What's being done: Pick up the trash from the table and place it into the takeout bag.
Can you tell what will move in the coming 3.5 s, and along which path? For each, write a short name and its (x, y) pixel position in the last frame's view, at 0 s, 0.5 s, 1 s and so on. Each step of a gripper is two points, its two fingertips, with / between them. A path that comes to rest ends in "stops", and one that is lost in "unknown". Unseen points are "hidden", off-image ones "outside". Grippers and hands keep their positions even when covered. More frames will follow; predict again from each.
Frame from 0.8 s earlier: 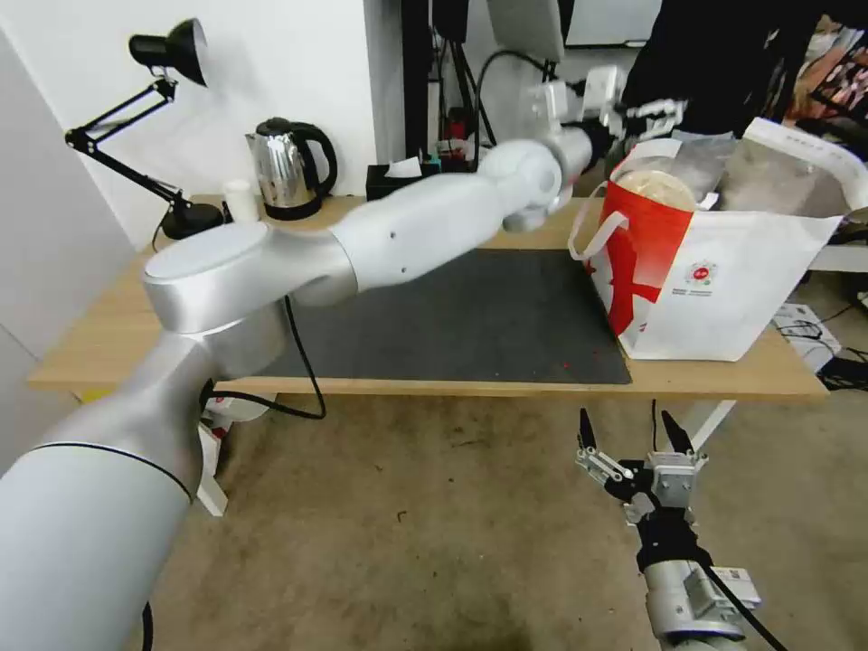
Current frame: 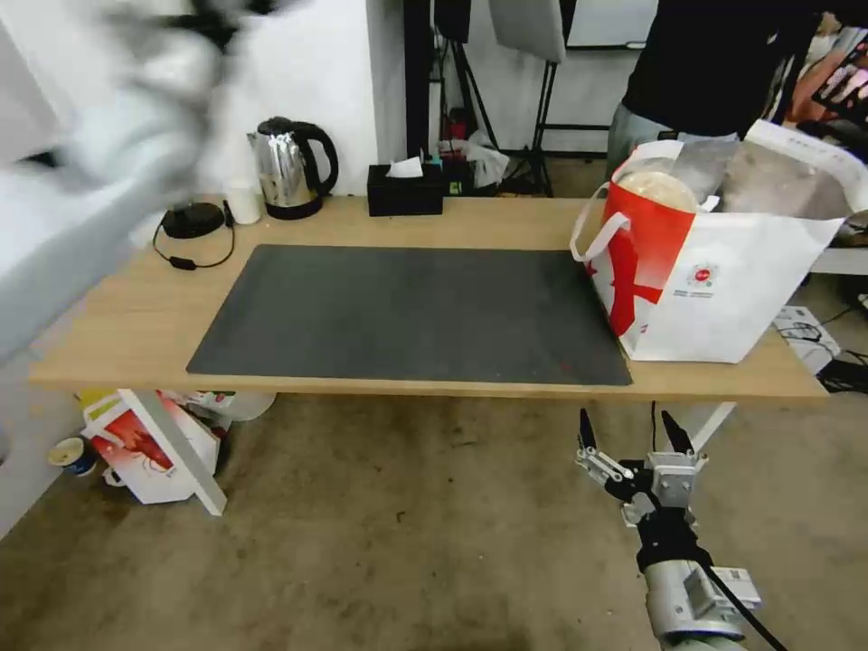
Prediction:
robot's left gripper: outside (141, 83)/(232, 102) (238, 240)/(317, 261) (292, 336)/(368, 353) (311, 362)/(385, 373) (301, 382)/(372, 385) (294, 409)/(363, 406) (282, 413)/(353, 410)

